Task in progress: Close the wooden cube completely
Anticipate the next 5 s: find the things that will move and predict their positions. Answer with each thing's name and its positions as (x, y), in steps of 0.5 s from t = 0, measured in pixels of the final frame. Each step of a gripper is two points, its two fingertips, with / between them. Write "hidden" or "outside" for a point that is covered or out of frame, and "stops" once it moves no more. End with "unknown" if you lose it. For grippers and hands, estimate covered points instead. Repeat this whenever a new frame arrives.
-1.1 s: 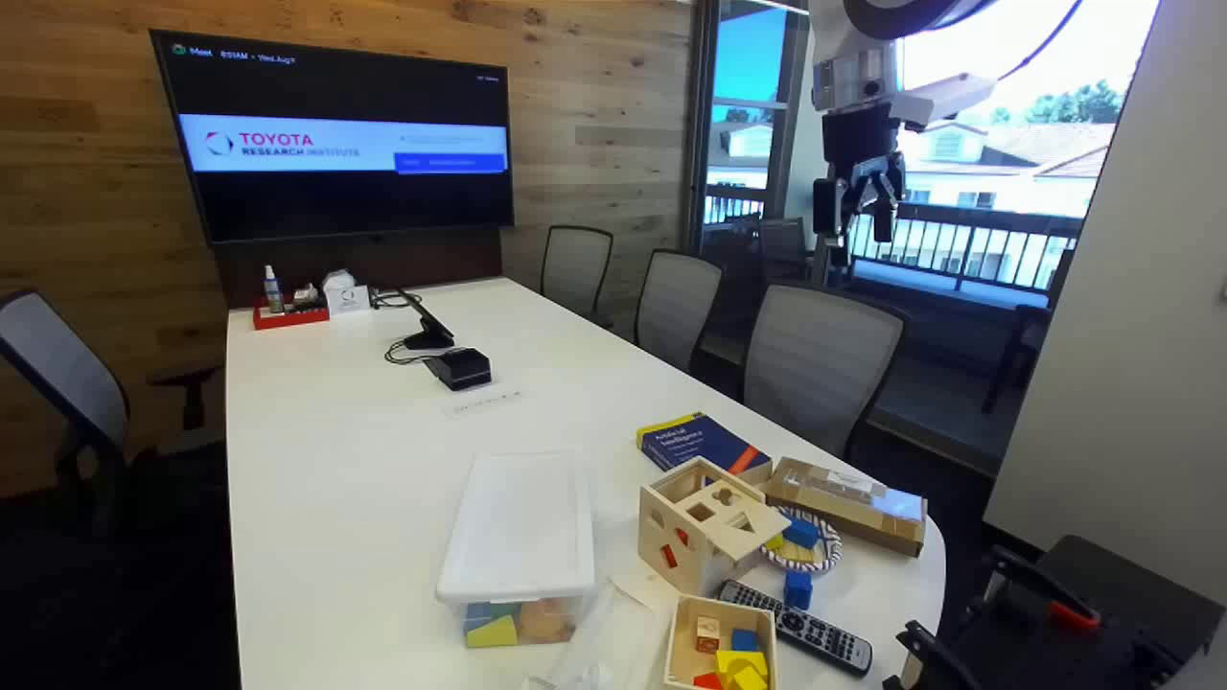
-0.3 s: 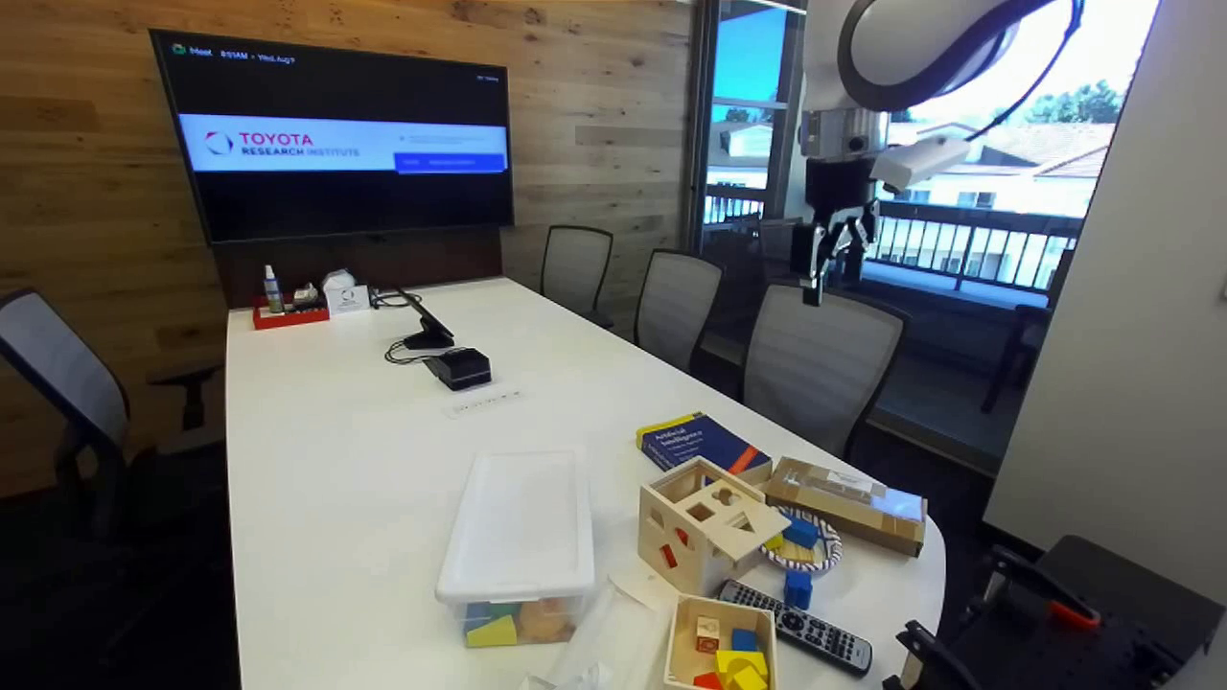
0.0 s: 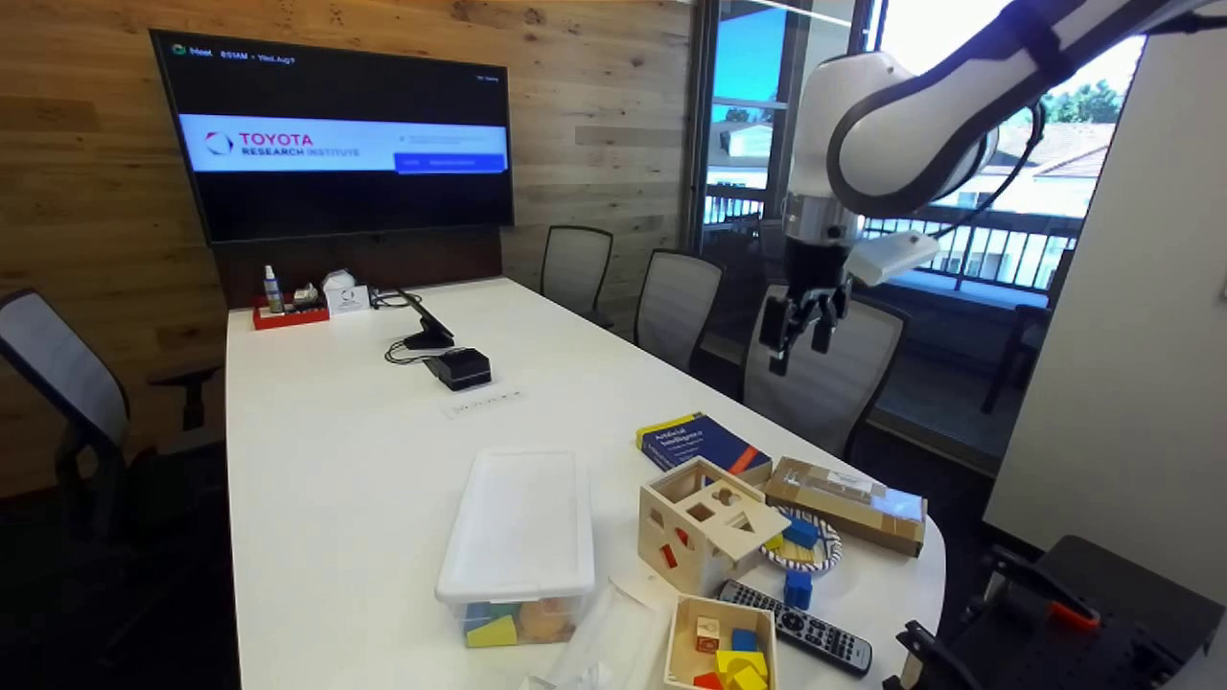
wooden sliding lid with cutouts: (730, 516) (730, 516) (730, 516) (730, 516) (728, 514) (711, 500) (699, 492) (694, 489) stops
gripper: (816, 348)/(778, 369) (790, 445)/(745, 461) (795, 517)/(743, 531) (801, 563)/(744, 573) (803, 568)/(747, 577) (781, 547)/(731, 559) (763, 534)/(714, 547) (757, 524)/(711, 539) (751, 518)/(706, 535) (746, 519)/(704, 538) (771, 476)/(730, 496)

